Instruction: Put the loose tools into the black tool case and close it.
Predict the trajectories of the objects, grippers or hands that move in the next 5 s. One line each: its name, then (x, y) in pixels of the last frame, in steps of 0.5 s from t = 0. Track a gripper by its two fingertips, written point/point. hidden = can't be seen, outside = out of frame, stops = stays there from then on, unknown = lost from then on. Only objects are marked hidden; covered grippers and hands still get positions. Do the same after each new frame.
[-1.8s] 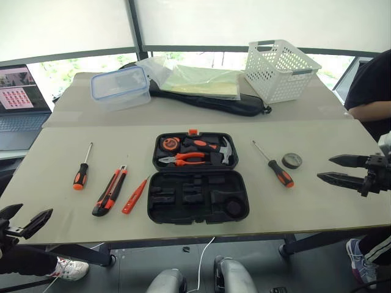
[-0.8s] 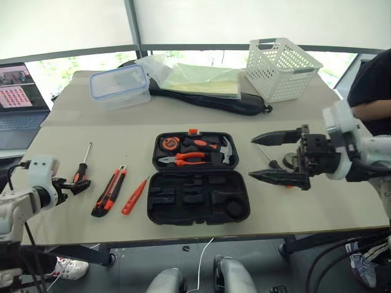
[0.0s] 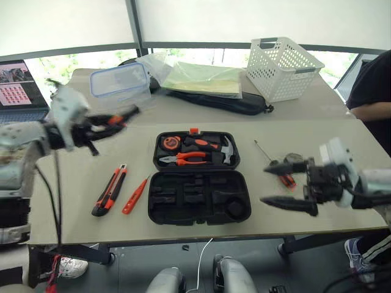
black and orange screwdriver: (125, 114) (183, 178) (184, 177) (184, 176) (189, 175) (189, 176) (189, 176) (188, 176) (185, 176) stops
black and orange screwdriver: (276, 167) (276, 167) (276, 167) (276, 167) (276, 167) (276, 167) (276, 167) (276, 167) (274, 166) (271, 153) (205, 185)
left gripper: (121, 117)/(125, 126) (169, 178)/(170, 183) (174, 177)/(175, 181) (179, 177)/(180, 180) (188, 175)/(189, 178) (187, 175)/(188, 178) (187, 174)/(187, 177) (177, 137)/(176, 156) (181, 129)/(186, 156) (177, 131)/(184, 157) (171, 162)/(168, 190)
right gripper: (263, 170)/(260, 199) (262, 174)/(258, 204) (261, 172)/(256, 202) (259, 171)/(254, 200) (258, 169)/(252, 198) (257, 167)/(252, 196) (258, 166)/(252, 194) (296, 162)/(277, 178) (288, 172)/(268, 178) (281, 158)/(273, 162) (217, 179)/(217, 190)

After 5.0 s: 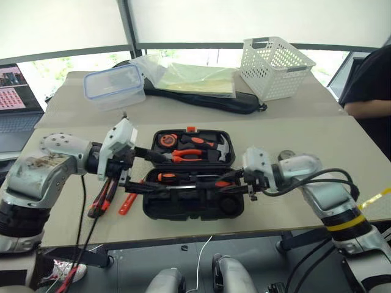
orange voltage tester pen: (131, 198) (131, 198) (131, 198) (131, 198) (131, 198) (131, 198) (133, 196) (132, 195) (131, 193) (125, 190) (148, 181)
left gripper: (171, 162)/(168, 190) (153, 168)/(152, 197) (140, 171)/(141, 201) (141, 169)/(142, 199) (142, 167)/(143, 196) (129, 171)/(135, 198) (68, 194)/(89, 210) (77, 196)/(96, 207) (103, 193)/(116, 201) (121, 187)/(128, 193) (144, 178)/(144, 186)
right gripper: (217, 179)/(217, 190) (218, 177)/(218, 188) (219, 176)/(219, 186) (211, 177)/(211, 185) (203, 178)/(204, 184) (201, 175)/(201, 183) (214, 158)/(214, 184) (217, 156)/(215, 185) (218, 157)/(214, 185) (221, 161)/(215, 189) (227, 171)/(224, 199)

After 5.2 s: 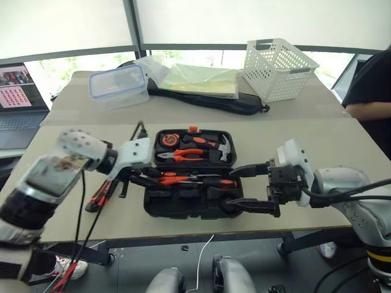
orange voltage tester pen: (169, 179) (175, 187) (175, 188) (174, 189) stops
left gripper: (164, 175)/(160, 185) (170, 182)/(168, 190) (172, 183)/(169, 191) (162, 172)/(161, 193) (174, 182)/(174, 188) (172, 189)/(172, 193) (178, 181)/(177, 184) (172, 186)/(171, 190) (148, 181)/(152, 187) (65, 193)/(87, 207) (85, 192)/(102, 203)
right gripper: (229, 173)/(226, 202) (230, 176)/(224, 205) (228, 174)/(222, 203) (228, 176)/(222, 204) (230, 175)/(224, 203) (230, 176)/(225, 203) (227, 177)/(222, 206) (227, 176)/(222, 204) (225, 173)/(220, 201) (215, 165)/(215, 196) (212, 172)/(213, 202)

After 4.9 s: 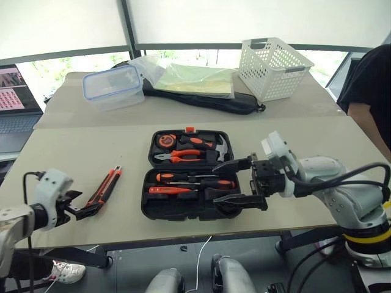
orange and black utility knife: (104, 191) (112, 187) (162, 197) (177, 204) (178, 205) (179, 206) (183, 205) stops
left gripper: (82, 193)/(102, 205) (101, 190)/(109, 198) (147, 190)/(145, 207) (161, 193)/(158, 210) (158, 194)/(155, 205) (154, 195)/(153, 200) (163, 190)/(161, 194) (177, 192)/(175, 195) (177, 198)/(174, 202) (177, 201)/(174, 205) (173, 175)/(169, 188)
right gripper: (212, 170)/(213, 201) (216, 177)/(215, 208) (226, 185)/(225, 217) (229, 189)/(226, 221) (229, 187)/(225, 218) (229, 186)/(225, 216) (229, 186)/(225, 216) (229, 187)/(225, 217) (228, 192)/(225, 223) (229, 190)/(225, 222) (258, 167)/(250, 194)

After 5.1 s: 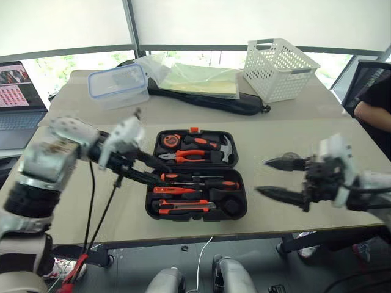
black and orange screwdriver: (183, 176) (180, 177) (180, 177) (180, 177) (180, 177) (180, 177) (180, 177) (180, 177) (181, 179) (184, 182) (188, 186)
black and orange screwdriver: (207, 183) (204, 184) (204, 184) (204, 184) (204, 184) (204, 184) (204, 184) (204, 184) (205, 185) (208, 189) (211, 192)
orange voltage tester pen: (174, 190) (169, 191) (169, 191) (169, 191) (169, 191) (169, 191) (169, 191) (169, 191) (171, 193) (174, 197) (177, 202)
orange and black utility knife: (184, 207) (178, 207) (178, 207) (178, 207) (178, 207) (178, 207) (178, 207) (178, 207) (180, 209) (183, 214) (187, 218)
black tape roll: (290, 159) (282, 156) (283, 157) (267, 162) (242, 183) (230, 197) (226, 203) (227, 204) (229, 205) (233, 208) (237, 212)
black tool case: (195, 176) (190, 176) (190, 176) (190, 176) (190, 176) (190, 176) (190, 176) (190, 176) (191, 178) (195, 181) (198, 185)
left gripper: (172, 170)/(168, 185) (169, 161)/(169, 192) (169, 162)/(168, 195) (170, 170)/(166, 204) (171, 180)/(166, 215) (171, 181)/(166, 216) (171, 179)/(167, 214) (155, 172)/(155, 197) (134, 172)/(141, 184) (140, 184)/(144, 193) (147, 196)/(147, 203)
right gripper: (264, 162)/(255, 188) (299, 156)/(282, 170) (287, 155)/(269, 170) (267, 162)/(258, 171) (239, 185)/(235, 195) (225, 198)/(228, 219) (222, 201)/(230, 233) (236, 186)/(239, 209) (250, 167)/(245, 177) (250, 176)/(247, 183) (249, 184)/(248, 189)

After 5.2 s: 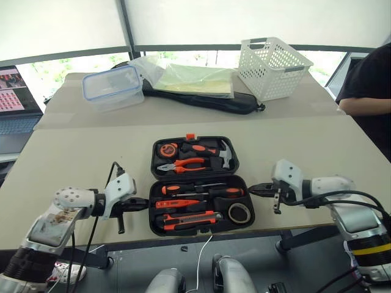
black and orange screwdriver: (189, 187) (188, 187) (188, 187) (187, 185) (187, 174) (188, 163) hidden hidden hidden hidden hidden
black and orange screwdriver: (213, 193) (211, 193) (211, 193) (211, 189) (211, 177) (210, 166) hidden hidden hidden hidden hidden
orange voltage tester pen: (178, 203) (177, 203) (177, 203) (177, 200) (179, 187) (180, 176) (180, 175) hidden hidden hidden hidden
orange and black utility knife: (188, 220) (187, 220) (187, 220) (187, 215) (189, 201) (189, 189) (187, 189) hidden hidden hidden hidden
black tape roll: (239, 213) (238, 212) (238, 212) (238, 208) (236, 193) (234, 183) (233, 186) hidden hidden hidden hidden
black tool case: (199, 186) (198, 186) (198, 186) (198, 182) (198, 165) (199, 159) (203, 174) (206, 176) (207, 179) (208, 182) (208, 183)
left gripper: (149, 201)/(148, 206) (141, 181)/(142, 186) (152, 164)/(152, 168) (154, 154)/(153, 158) (151, 143)/(151, 148) (141, 140)/(146, 147) (127, 146)/(138, 156) (152, 144)/(156, 151) (180, 157)/(180, 161) (196, 171)/(195, 174) (203, 176)/(202, 180)
right gripper: (249, 188)/(249, 192) (252, 172)/(251, 176) (235, 158)/(234, 162) (230, 148)/(231, 152) (235, 136)/(235, 141) (249, 137)/(245, 143) (259, 174)/(253, 181) (241, 205)/(239, 210) (238, 197)/(237, 201) (242, 184)/(241, 188) (239, 184)/(239, 187)

